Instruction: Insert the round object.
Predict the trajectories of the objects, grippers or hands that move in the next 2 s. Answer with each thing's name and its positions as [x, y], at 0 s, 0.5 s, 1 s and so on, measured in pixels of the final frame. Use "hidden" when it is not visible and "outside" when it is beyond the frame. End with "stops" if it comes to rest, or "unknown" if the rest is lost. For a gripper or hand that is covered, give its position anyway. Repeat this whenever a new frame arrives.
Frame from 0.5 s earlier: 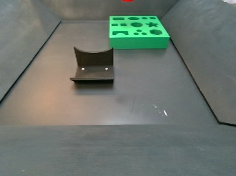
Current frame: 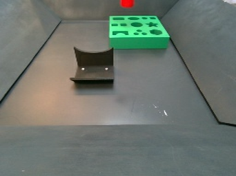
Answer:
red cylindrical peg: [127, 4] [132, 10] [135, 13] [136, 13] [138, 12]

